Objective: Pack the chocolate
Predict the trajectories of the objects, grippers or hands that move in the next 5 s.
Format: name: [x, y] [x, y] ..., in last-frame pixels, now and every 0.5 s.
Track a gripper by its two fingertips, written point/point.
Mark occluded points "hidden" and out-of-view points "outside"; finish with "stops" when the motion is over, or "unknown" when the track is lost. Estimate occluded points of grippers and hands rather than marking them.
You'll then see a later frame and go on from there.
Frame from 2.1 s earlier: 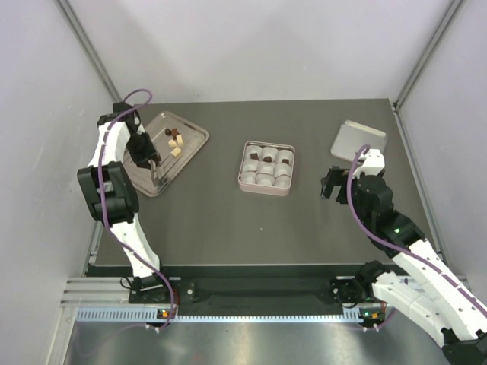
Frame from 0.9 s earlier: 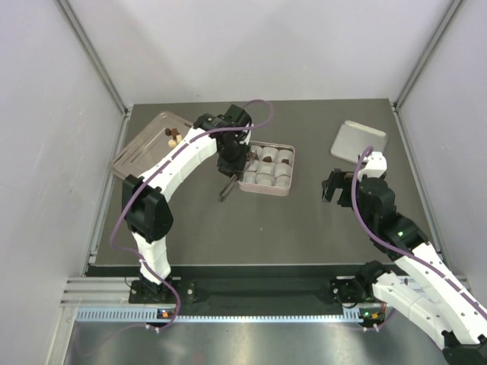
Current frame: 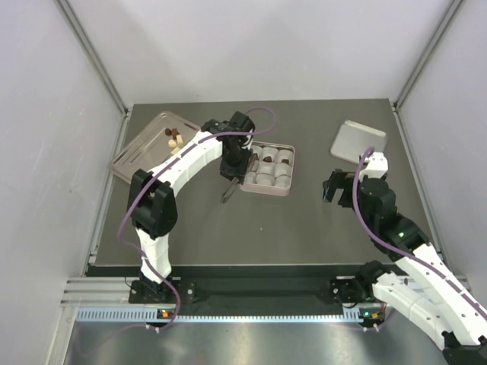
metal tongs: [240, 180] [238, 160] [191, 150] [162, 146] [164, 149] [167, 155] [169, 161] [171, 157] [208, 153] [236, 162] [253, 173]
white rectangular chocolate: [176, 152] hidden hidden [176, 152] [176, 152] hidden hidden [178, 138] [218, 134] [250, 142] [269, 153]
robot's left gripper: [234, 181]/[242, 183] [236, 166]/[245, 168] [198, 152]/[207, 151] [164, 156]/[174, 153] [164, 162]/[173, 159] [164, 165]/[174, 163] [166, 166]/[175, 164] [168, 162]/[174, 160] [211, 155]/[217, 155] [245, 166]/[251, 167] [248, 178]/[254, 179]

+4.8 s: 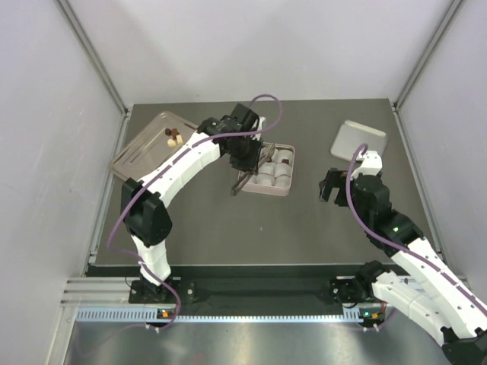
metal tongs: [253, 170] [252, 178] [253, 178] [249, 169] [219, 147] [185, 147] [180, 149] [179, 151] [178, 151] [185, 149] [222, 153]
white rectangular chocolate: [270, 149] [268, 160] [267, 165] [268, 170] stops
robot's left gripper: [250, 172]/[256, 173] [248, 182]/[255, 183] [248, 183]/[256, 185] [248, 173]/[257, 175] [214, 146]/[223, 146] [182, 149]/[191, 147] [176, 152]/[185, 149] [176, 157]/[184, 155] [176, 159]/[184, 156] [177, 158]/[182, 156] [222, 153]/[228, 153]

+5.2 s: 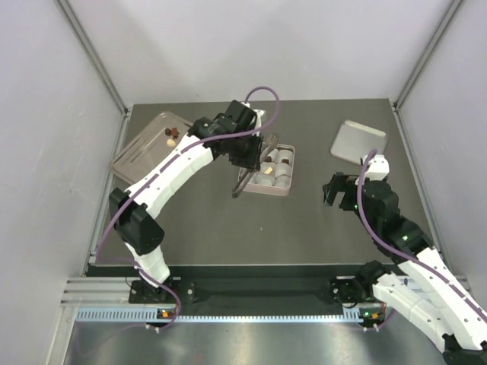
metal tongs: [256, 166] [266, 175] [268, 180] [269, 182] [269, 182] [269, 181] [265, 174] [227, 145] [182, 142] [166, 141] [165, 142]
white rectangular chocolate: [273, 140] [283, 151] [285, 159] [285, 162] [284, 164] [282, 170] [282, 173] stops
robot's left gripper: [252, 167]/[258, 168] [265, 178]/[270, 179] [265, 182]/[270, 184] [264, 186]/[270, 187] [264, 185]/[271, 186] [263, 184]/[272, 187] [264, 178]/[273, 181] [230, 148]/[240, 149] [172, 148]/[181, 145] [163, 148]/[172, 145] [162, 148]/[170, 145]

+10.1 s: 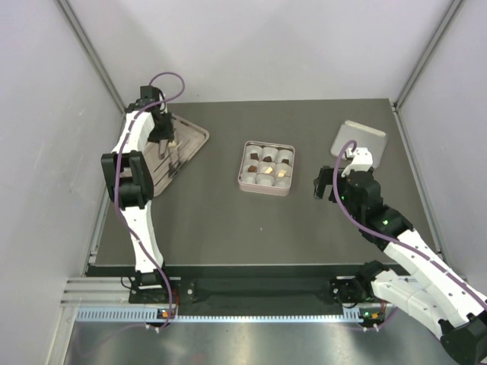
metal tongs: [164, 138] [164, 138] [177, 134] [200, 134] [239, 171] [236, 182] [236, 190] [237, 181] [200, 145] [174, 146] [174, 152]
brown square chocolate: hidden hidden hidden [210, 113] [259, 150] [253, 164] [250, 174] [249, 178] stops
robot's left gripper: [160, 143]/[171, 141] [160, 143]/[170, 142] [164, 145]/[170, 144] [196, 133]/[203, 132] [238, 176]/[244, 178] [231, 191]/[238, 193] [231, 191]/[239, 194] [231, 183]/[241, 186] [193, 146]/[204, 145] [167, 156]/[178, 153] [167, 161]/[178, 157]
robot's right gripper: [316, 180]/[345, 180] [316, 180]/[345, 180] [317, 179]/[345, 179] [319, 181]/[348, 182] [323, 189]/[352, 189] [322, 189]/[352, 189] [323, 189]/[352, 189] [323, 189]/[352, 189] [322, 190]/[351, 189] [320, 188]/[348, 187] [318, 186]/[347, 185]

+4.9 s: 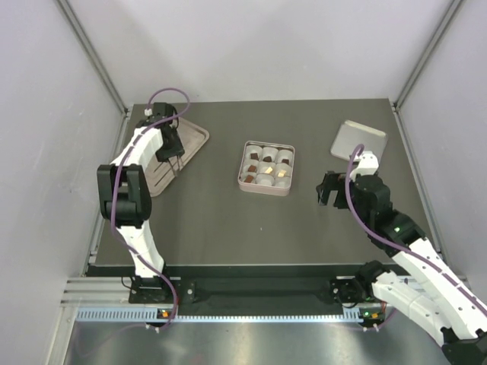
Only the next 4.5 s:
metal tongs: [174, 152] [174, 151] [174, 149] [172, 148] [180, 144] [223, 164] [253, 179] [253, 183] [252, 188] [252, 189]
white round chocolate: hidden hidden hidden hidden hidden hidden [271, 162] [269, 167] [267, 173] [266, 178]
robot's left gripper: [167, 161]/[178, 157] [169, 158]/[179, 155] [171, 157]/[179, 154] [169, 156]/[177, 153] [180, 152]/[188, 150] [235, 156]/[243, 156] [249, 183]/[256, 185] [248, 185]/[256, 187] [246, 191]/[254, 192] [244, 188]/[255, 190]

